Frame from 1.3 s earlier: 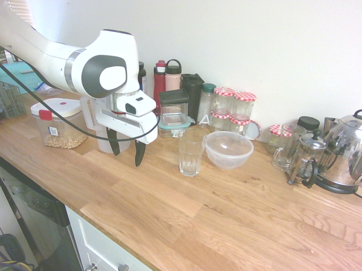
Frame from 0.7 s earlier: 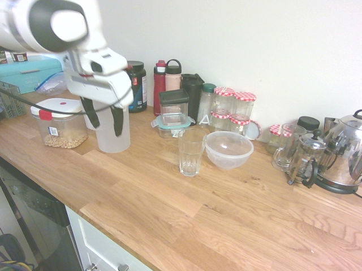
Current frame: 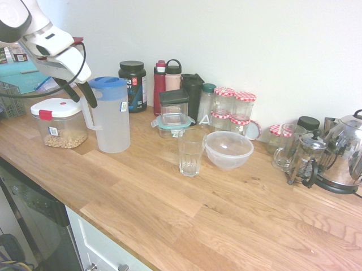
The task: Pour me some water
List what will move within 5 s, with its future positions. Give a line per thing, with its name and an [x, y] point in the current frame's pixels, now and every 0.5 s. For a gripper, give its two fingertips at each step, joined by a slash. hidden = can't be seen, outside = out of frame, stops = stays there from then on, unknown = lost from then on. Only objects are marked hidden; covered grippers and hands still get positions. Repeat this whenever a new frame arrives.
translucent pitcher with blue lid: [109, 115] [110, 115] [111, 114] [111, 112] [108, 107] [99, 94] [105, 113] [132, 135] [171, 157] [212, 147] [233, 143]
gripper: [94, 104]/[78, 99] [105, 106]/[88, 100] [102, 107]/[91, 104] [98, 105]/[94, 104] [96, 102]/[95, 102] [86, 82]/[83, 82] [97, 102]/[94, 102] [130, 124]/[127, 124] [184, 147]/[180, 148] [235, 124]/[233, 125] [245, 113]/[243, 115]

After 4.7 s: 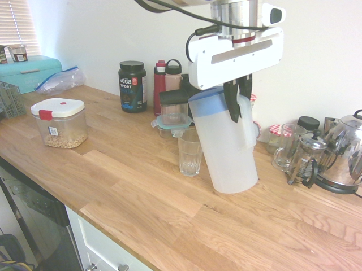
translucent pitcher with blue lid: [225, 139] [236, 144] [236, 151] [237, 149] [227, 150] [233, 146] [237, 124] [213, 109] [158, 94] [117, 77] [112, 100]
clear drinking glass: [191, 152] [191, 152] [191, 152] [191, 152] [182, 148] stops
gripper: [238, 116]/[236, 117] [245, 111]/[243, 113] [238, 120]/[236, 121] [239, 115]/[237, 116] [234, 117]/[233, 118] [239, 110]/[238, 111] [254, 88]/[252, 90] [239, 76]/[236, 77] [150, 70]/[147, 70] [114, 67]/[112, 68] [107, 89]/[106, 90]

